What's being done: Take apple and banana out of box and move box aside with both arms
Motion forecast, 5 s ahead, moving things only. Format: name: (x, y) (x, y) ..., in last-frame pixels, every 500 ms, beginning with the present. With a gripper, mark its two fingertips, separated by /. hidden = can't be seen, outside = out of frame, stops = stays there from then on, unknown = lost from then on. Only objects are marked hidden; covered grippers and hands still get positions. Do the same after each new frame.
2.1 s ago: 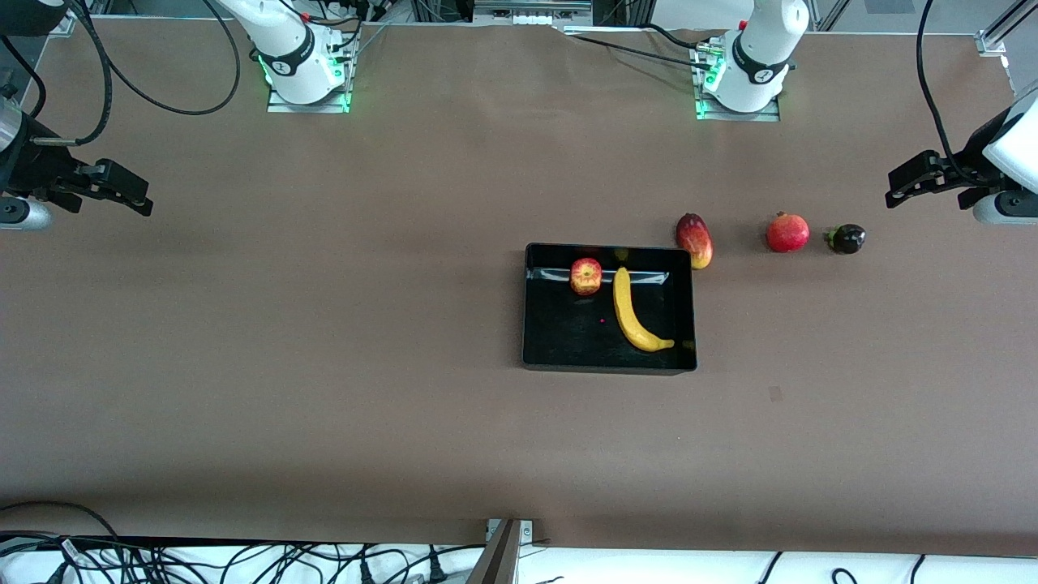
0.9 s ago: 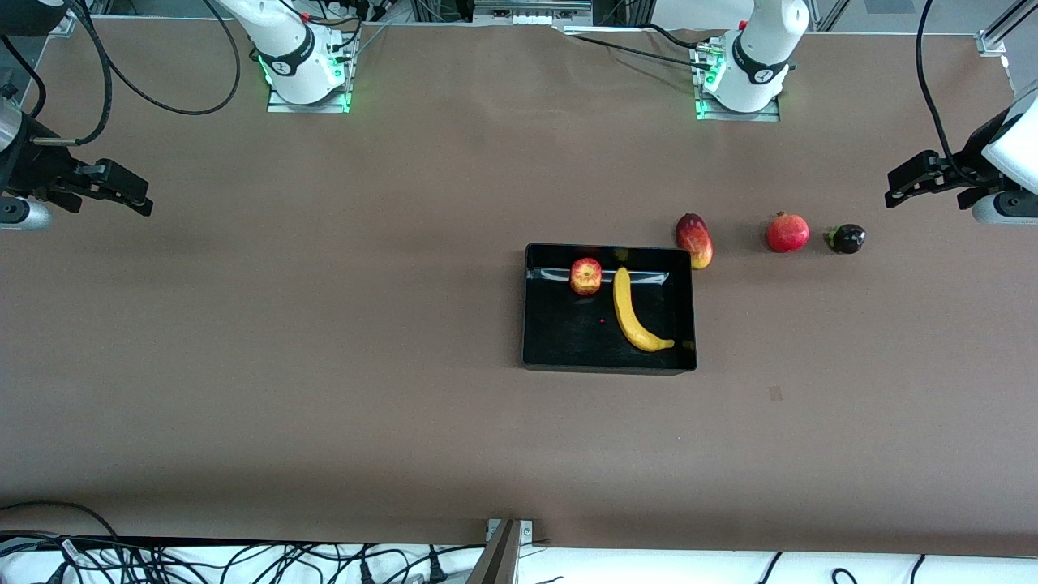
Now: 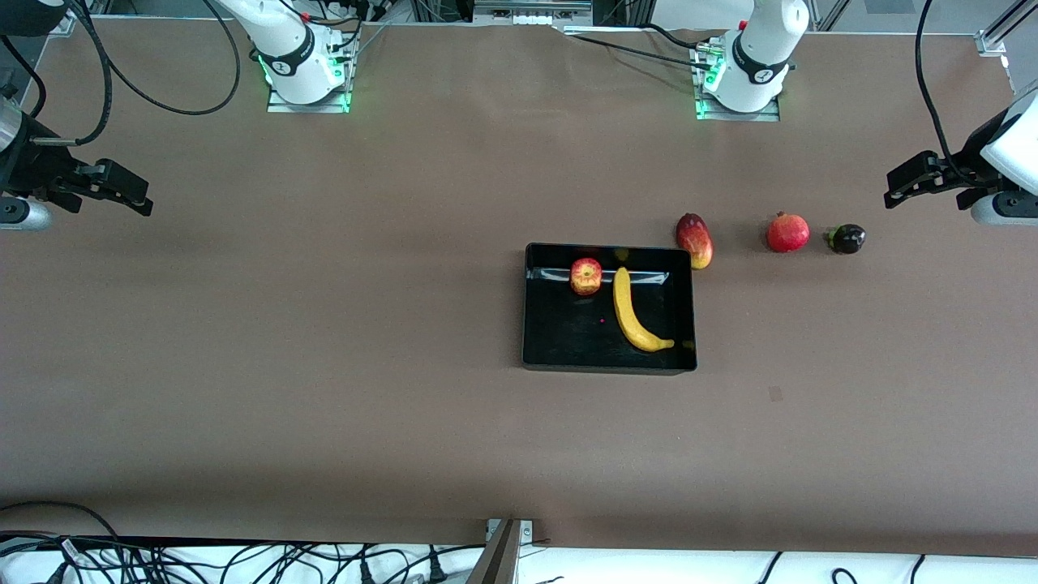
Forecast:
robot's left gripper: (889, 202)/(956, 204) (888, 202)/(956, 204) (879, 216)/(945, 213) (810, 265)/(868, 254) (734, 310)/(784, 290) (698, 324)/(743, 301) (699, 325)/(744, 302) (719, 315)/(770, 298) (769, 286)/(827, 277) (707, 301)/(758, 289) (627, 310)/(673, 299)

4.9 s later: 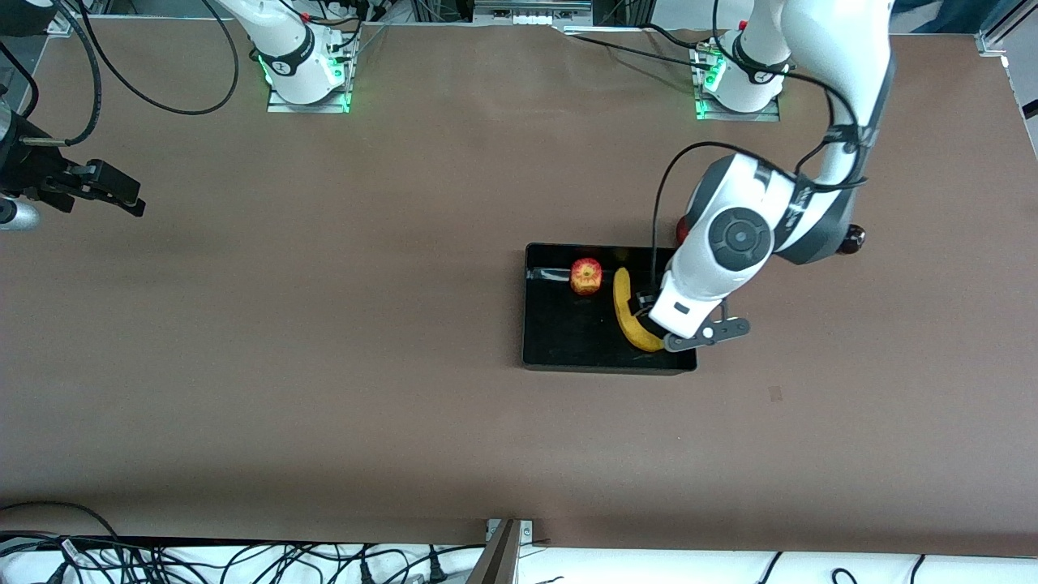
red-yellow apple: (586, 276) (586, 276) hidden hidden hidden hidden hidden (808, 328) (790, 339) stops
robot's left gripper: (642, 311)/(689, 299) (578, 296)/(621, 288) (571, 283)/(612, 275) (576, 279)/(605, 273) (578, 277)/(607, 271) (646, 280)/(682, 273) (789, 298)/(825, 298) (786, 330)/(819, 331) (774, 341)/(805, 342) (773, 341)/(816, 342) (744, 334)/(789, 323)

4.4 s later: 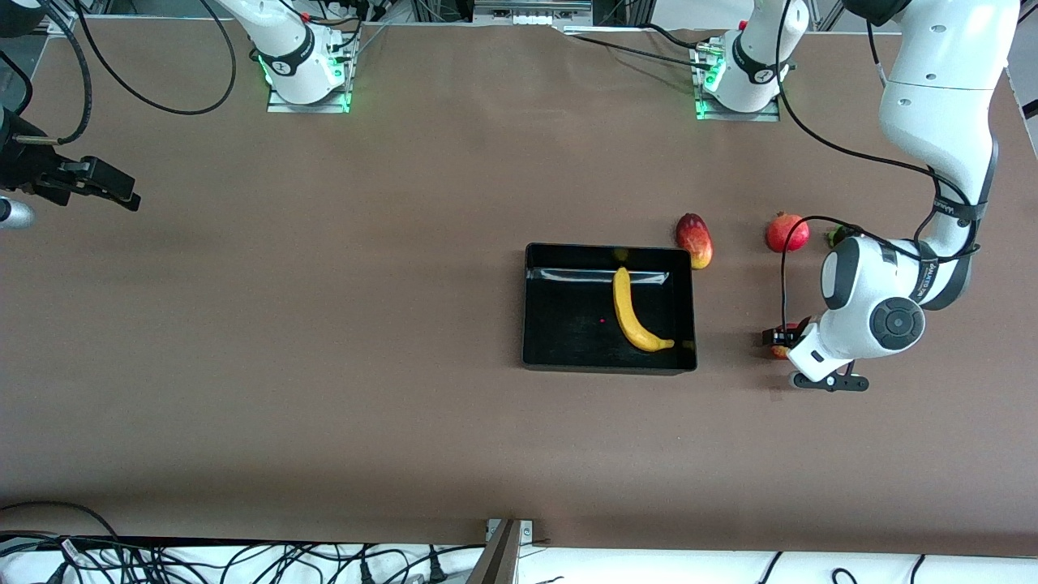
yellow banana: (634, 315) (634, 315) (634, 315) (634, 315) (634, 315) (634, 315) (628, 313) (631, 302) (672, 289) (808, 293) (877, 321)
robot's left gripper: (773, 341)/(810, 342) (767, 337)/(813, 331) (675, 330)/(718, 308) (618, 335)/(654, 311) (606, 336)/(640, 312) (613, 338)/(647, 314) (616, 329)/(631, 319) (620, 318)/(634, 310) (651, 300)/(667, 293) (791, 303)/(810, 300) (852, 329)/(870, 329)

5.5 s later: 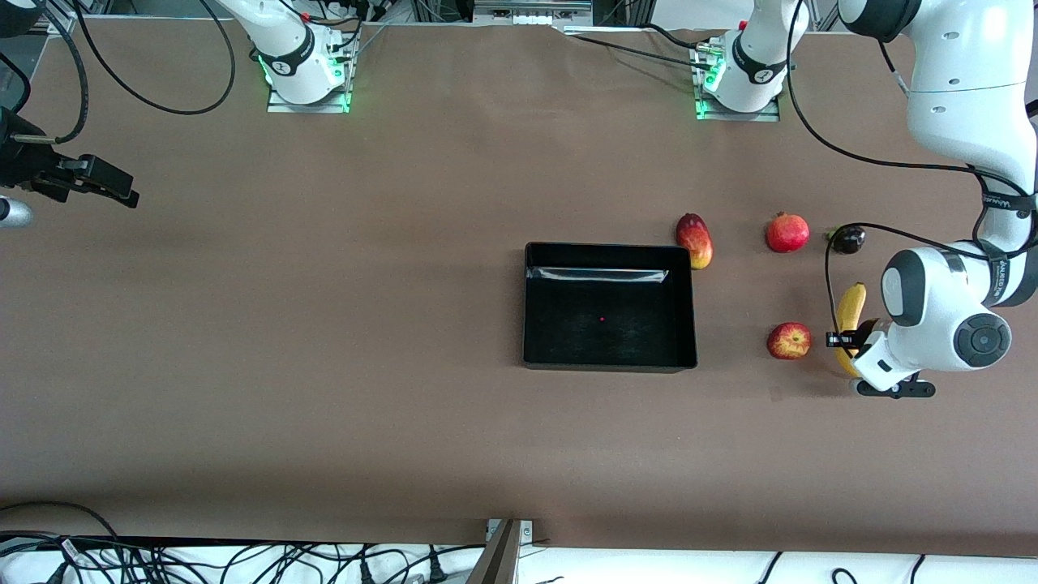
black plastic box: (610, 307) (610, 307) (610, 307) (610, 307) (610, 307) (610, 307) (610, 307) (610, 307) (613, 304) (595, 308) (493, 315)
robot's left gripper: (833, 340)/(850, 340) (825, 345)/(847, 344) (835, 320)/(884, 320) (868, 252)/(933, 252) (893, 231)/(961, 231) (901, 238)/(968, 236) (903, 245)/(969, 243) (901, 246)/(967, 245) (906, 247)/(973, 245) (911, 239)/(980, 239) (916, 237)/(987, 235)
robot's right gripper: (69, 196)/(133, 201) (69, 196)/(133, 201) (72, 195)/(136, 200) (104, 195)/(169, 196) (126, 202)/(190, 200) (290, 266)/(345, 260) (444, 293)/(492, 294) (509, 290)/(548, 287) (528, 296)/(539, 295) (508, 302)/(510, 302) (410, 298)/(412, 298)

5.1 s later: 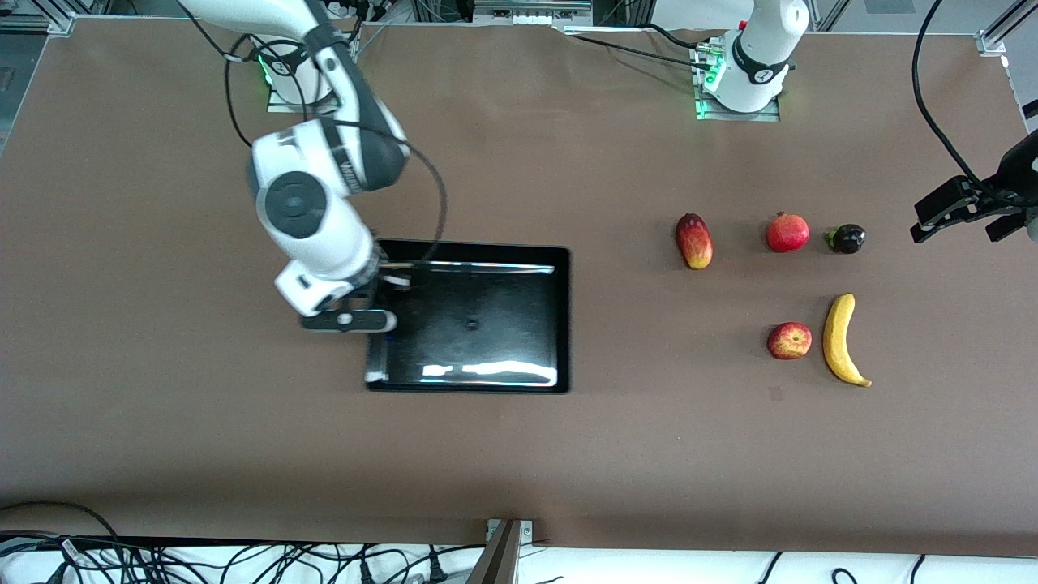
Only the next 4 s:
black plastic box: (469, 316) (332, 308) (307, 286) stops
robot's right gripper: (380, 299)/(382, 299) (251, 298)/(252, 298) (237, 277)/(238, 277) (230, 271)/(252, 270) (185, 253)/(231, 247) (95, 236)/(152, 229) (37, 213)/(103, 208) (29, 198)/(93, 198) (40, 197)/(107, 198)

